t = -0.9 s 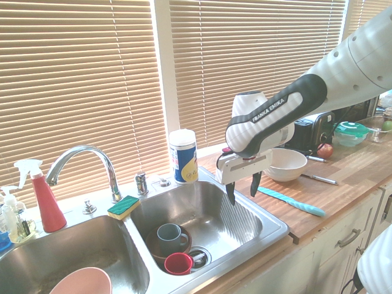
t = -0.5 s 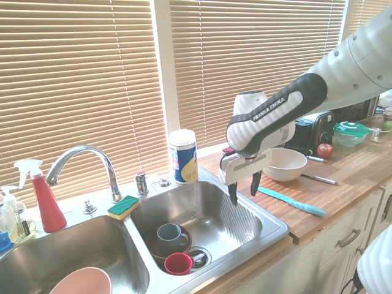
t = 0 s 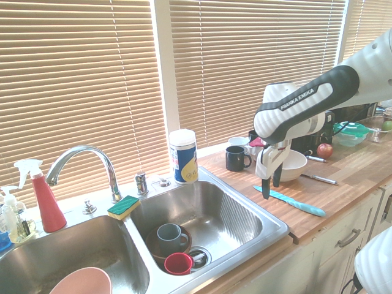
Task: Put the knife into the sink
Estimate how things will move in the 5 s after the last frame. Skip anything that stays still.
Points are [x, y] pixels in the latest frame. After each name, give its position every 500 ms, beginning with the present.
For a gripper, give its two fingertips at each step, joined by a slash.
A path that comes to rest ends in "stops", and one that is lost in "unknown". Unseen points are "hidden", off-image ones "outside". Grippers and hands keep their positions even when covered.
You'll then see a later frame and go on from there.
light blue knife: [290, 201] [290, 201] [290, 201] [290, 201] [290, 201] [289, 202] [288, 202] [284, 193] [269, 178] [237, 186] [203, 214]
white robot gripper with black fingers: [266, 199]/[276, 187] [285, 203]/[296, 190] [287, 206]/[298, 194] [288, 210]/[299, 199] [290, 213]/[301, 203] [292, 211]/[298, 205] [293, 210]/[298, 205] [290, 200]/[295, 195] [274, 186]/[280, 181] [240, 193]/[247, 188] [205, 221]/[212, 216]

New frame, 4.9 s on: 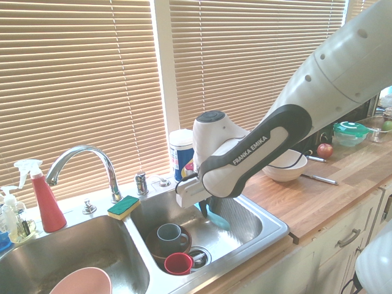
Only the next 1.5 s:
light blue knife: [203, 211] [201, 236] [204, 250] [200, 254]
white robot gripper with black fingers: [205, 217]/[212, 213] [205, 244]/[211, 240] [208, 261]/[214, 257] [205, 264]/[216, 260]

